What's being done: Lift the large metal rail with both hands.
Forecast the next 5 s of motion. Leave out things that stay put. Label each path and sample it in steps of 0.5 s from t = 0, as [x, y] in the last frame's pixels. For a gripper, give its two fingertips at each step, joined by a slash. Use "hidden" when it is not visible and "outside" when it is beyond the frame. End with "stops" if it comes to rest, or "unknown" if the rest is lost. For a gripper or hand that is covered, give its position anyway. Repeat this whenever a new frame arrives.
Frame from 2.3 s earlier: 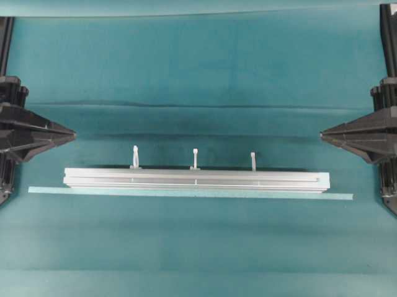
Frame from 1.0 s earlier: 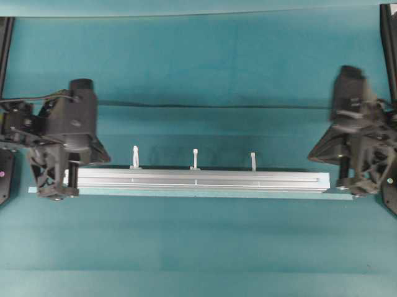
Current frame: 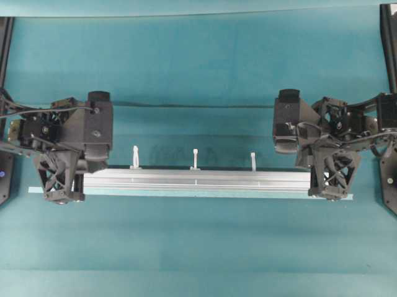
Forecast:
large silver metal rail: [197, 179] [197, 179] [197, 179] [197, 179] [197, 179] [197, 179] [197, 179] [198, 178] [199, 167] [199, 154] [200, 140]
left gripper: [108, 163]/[108, 166] [110, 152]/[108, 189] [115, 156]/[113, 194] [119, 163]/[117, 196] [122, 167]/[120, 192] [125, 172]/[123, 188] [125, 173]/[124, 187] [124, 171]/[123, 187] [116, 160]/[114, 177] [103, 145]/[102, 164] [92, 130]/[90, 151]
right gripper: [295, 161]/[295, 165] [291, 151]/[292, 183] [283, 155]/[284, 192] [278, 162]/[278, 195] [276, 168]/[276, 193] [275, 174]/[275, 191] [274, 175]/[274, 191] [277, 173]/[277, 188] [290, 162]/[290, 179] [304, 148]/[304, 167] [319, 131]/[319, 154]

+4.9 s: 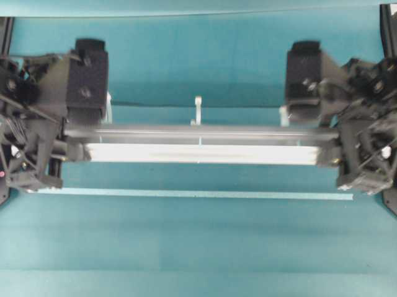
large silver metal rail: [200, 144] [202, 125] [203, 120] [202, 122] [200, 140] [198, 150] [196, 161] [195, 169] [195, 175] [196, 179] [197, 180]
left gripper: [93, 133]/[91, 154] [88, 116]/[87, 139] [89, 112]/[88, 135] [92, 115]/[91, 137] [105, 131]/[104, 150] [112, 142]/[111, 159] [120, 154]/[118, 169] [125, 163]/[124, 178] [127, 168]/[126, 183] [130, 172]/[129, 187] [131, 174]/[130, 188]
right gripper: [316, 135]/[316, 157] [330, 115]/[330, 139] [331, 113]/[331, 137] [325, 116]/[326, 139] [307, 133]/[308, 152] [295, 144]/[295, 162] [282, 155]/[282, 171] [274, 164]/[274, 180] [272, 171]/[272, 186] [271, 174]/[271, 189] [270, 175]/[270, 190]

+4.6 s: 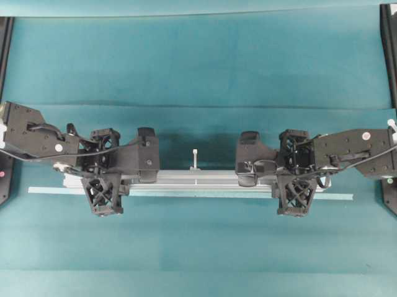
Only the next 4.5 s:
left gripper: [131, 173]/[130, 188] [131, 174]/[130, 188] [131, 174]/[130, 189] [131, 174]/[130, 189] [131, 170]/[130, 191] [127, 160]/[126, 195] [112, 150]/[110, 186] [96, 136]/[93, 176] [79, 118]/[74, 162] [66, 103]/[60, 150]
right gripper: [270, 175]/[270, 190] [270, 175]/[270, 190] [270, 175]/[270, 191] [270, 173]/[270, 192] [269, 164]/[268, 199] [269, 160]/[268, 196] [273, 144]/[272, 180] [291, 127]/[288, 165] [315, 112]/[314, 152] [336, 99]/[335, 142]

